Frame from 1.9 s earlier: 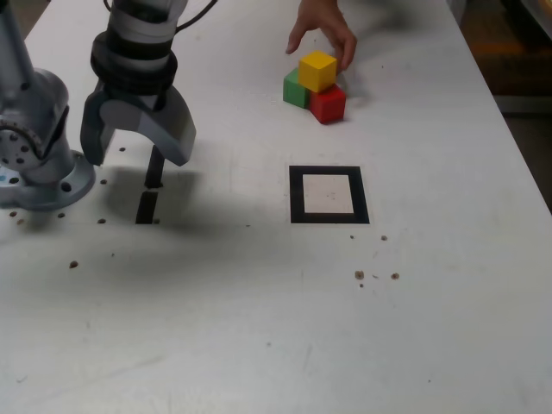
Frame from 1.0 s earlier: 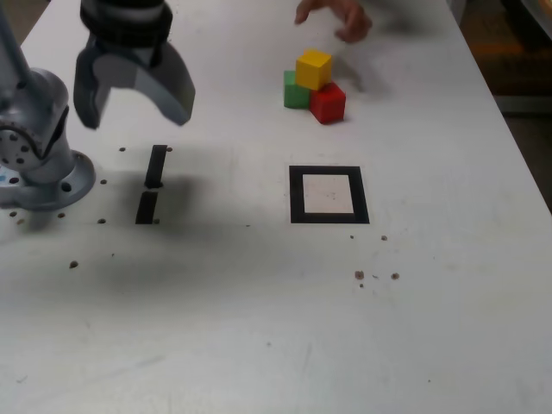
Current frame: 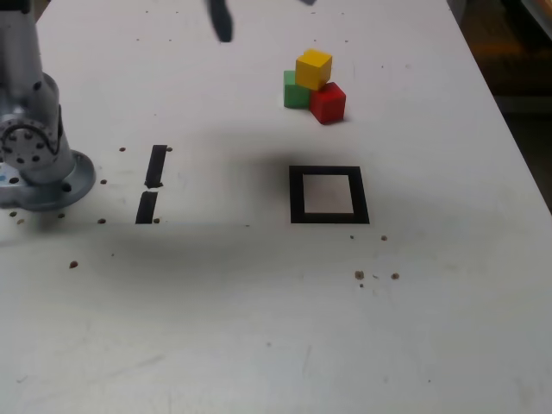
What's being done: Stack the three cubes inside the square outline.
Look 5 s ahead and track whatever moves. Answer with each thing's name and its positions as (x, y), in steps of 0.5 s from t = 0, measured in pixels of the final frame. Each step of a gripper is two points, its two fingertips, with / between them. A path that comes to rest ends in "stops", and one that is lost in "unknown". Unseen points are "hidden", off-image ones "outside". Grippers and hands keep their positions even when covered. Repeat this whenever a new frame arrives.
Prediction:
yellow cube: (314, 69) (314, 69) (314, 69) (307, 72) (275, 90) (243, 107) (226, 119) stops
gripper: (311, 32)/(231, 33) (320, 33)/(250, 12) (335, 85)/(277, 57) (326, 90)/(289, 72) (320, 87)/(297, 77) (276, 75)/(250, 71) (235, 133)/(210, 130) (267, 142)/(208, 137) (301, 98)/(232, 93) (378, 80)/(320, 87) (368, 92)/(314, 99)

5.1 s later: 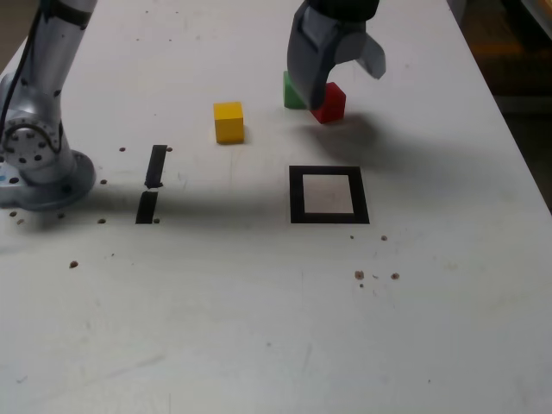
yellow cube: (229, 122) (229, 122) (229, 122) (229, 122) (229, 122) (229, 122) (229, 122) (229, 122) (229, 122) (229, 122) (248, 100)
red cube: (328, 103) (328, 103) (327, 100) (326, 117) (324, 161) (326, 180) stops
gripper: (365, 96)/(312, 102) (351, 109)/(309, 115) (328, 117)/(309, 120) (338, 100)/(321, 103) (329, 183)/(308, 181) (328, 191)/(308, 189) (339, 194)/(303, 191) (377, 185)/(303, 179) (279, 95)/(201, 89) (279, 120)/(214, 116) (267, 138)/(212, 132)

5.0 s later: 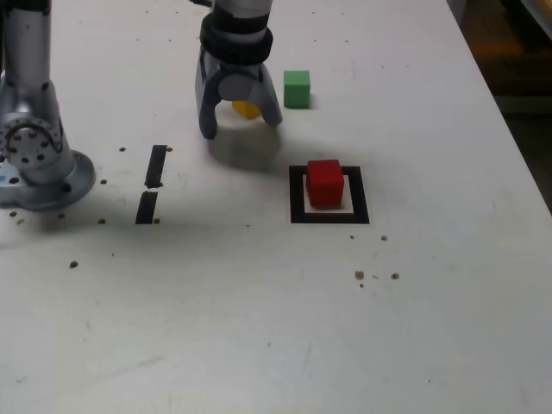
yellow cube: (248, 100) (247, 98) (248, 95) (249, 95) (251, 84) (251, 61) (305, 106) (312, 132) (319, 140) (321, 148) (325, 154)
gripper: (267, 138)/(212, 132) (269, 106)/(216, 104) (274, 107)/(223, 103) (261, 109)/(234, 106) (258, 106)/(236, 104) (262, 61)/(237, 59) (314, 124)/(287, 116) (323, 152)/(297, 142) (329, 161)/(306, 148) (333, 167)/(311, 154) (335, 175)/(312, 162)

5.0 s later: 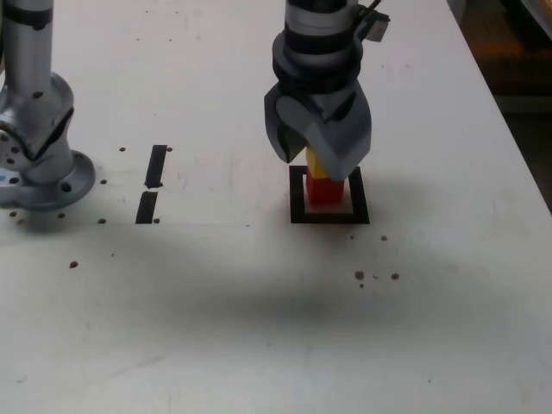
green cube: hidden hidden hidden (302, 87) (302, 87) (302, 87) (298, 88) (303, 88) (322, 89) (341, 91) (329, 104)
gripper: (335, 175)/(312, 162) (342, 183)/(315, 168) (373, 200)/(305, 164) (349, 94)/(275, 66) (347, 45)/(284, 40) (324, 76)/(273, 76) (312, 101)/(280, 103) (299, 98)/(285, 99) (325, 22)/(307, 23) (341, 106)/(321, 105) (327, 118)/(308, 117)

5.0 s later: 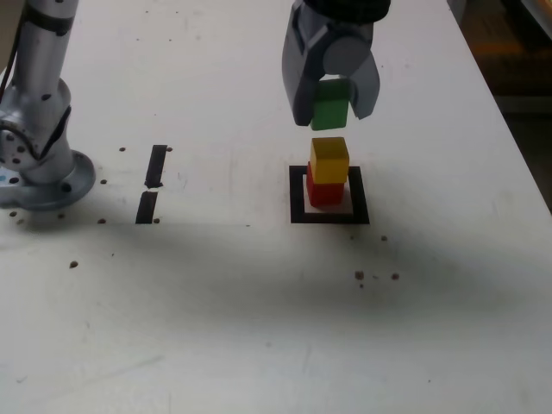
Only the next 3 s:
green cube: (329, 104) (330, 122) (331, 129) (331, 132) stops
gripper: (327, 118)/(308, 117) (326, 136)/(307, 135) (330, 147)/(311, 145) (341, 149)/(312, 147) (383, 146)/(308, 141) (382, 71)/(290, 71) (262, 71)/(173, 73)

